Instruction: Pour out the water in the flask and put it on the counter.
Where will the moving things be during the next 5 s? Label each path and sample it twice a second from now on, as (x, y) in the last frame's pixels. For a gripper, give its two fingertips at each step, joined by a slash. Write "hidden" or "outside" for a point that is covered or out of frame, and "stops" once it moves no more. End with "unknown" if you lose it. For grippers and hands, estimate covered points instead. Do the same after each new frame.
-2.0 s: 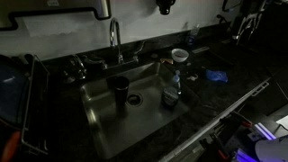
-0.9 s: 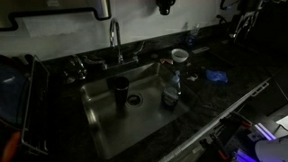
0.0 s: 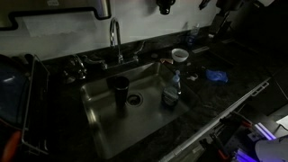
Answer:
gripper: (213, 35)/(208, 42) (211, 35)/(207, 43) (203, 35)/(197, 41) (180, 38)/(171, 43) (163, 47)/(153, 52) (156, 54)/(146, 59) (149, 59)/(139, 65) (145, 66)/(135, 73) (141, 73)/(131, 81) (137, 74)/(126, 82) (134, 74)/(123, 82)

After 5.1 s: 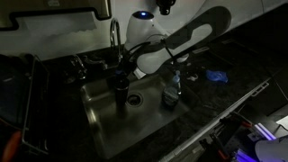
black flask: (121, 90) (121, 90) (122, 90) (121, 90) (123, 85) (125, 80) (125, 77) (125, 74) (126, 73) (128, 74) (129, 74)
gripper: (133, 74)/(122, 82) (132, 76)/(121, 83) (130, 78)/(125, 81) (127, 79)/(126, 80) (127, 78)/(126, 79) (128, 69)/(127, 70) (127, 67)/(126, 68) (126, 65)/(125, 65) (127, 65)/(127, 66) (130, 65)/(129, 66) (130, 65)/(129, 66)

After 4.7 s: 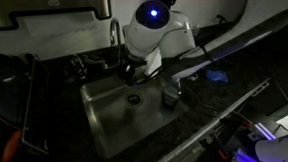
black flask: (128, 74) (129, 73) (129, 75) (132, 72) (135, 67) (137, 63) (136, 68) (135, 72) (135, 77) (136, 78) (140, 76)
gripper: (130, 65)/(129, 66) (129, 65)/(129, 67) (130, 67)/(129, 68) (132, 65)/(132, 66) (134, 62)/(133, 63) (133, 56)/(133, 58) (133, 55)/(133, 56) (134, 61)/(133, 62) (137, 69)/(137, 70) (138, 73)/(138, 74) (143, 63)/(142, 63)

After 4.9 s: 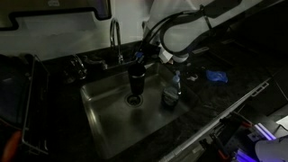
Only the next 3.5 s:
black flask: (137, 79) (148, 68) (159, 58) (170, 52) (179, 55) (189, 57) (194, 61) (195, 62)
gripper: (141, 67)/(140, 68) (152, 51)/(151, 51) (164, 44)/(163, 44) (180, 40)/(179, 41) (194, 41)/(193, 41) (200, 48)/(199, 48) (204, 51)/(203, 51) (209, 49)/(202, 48)

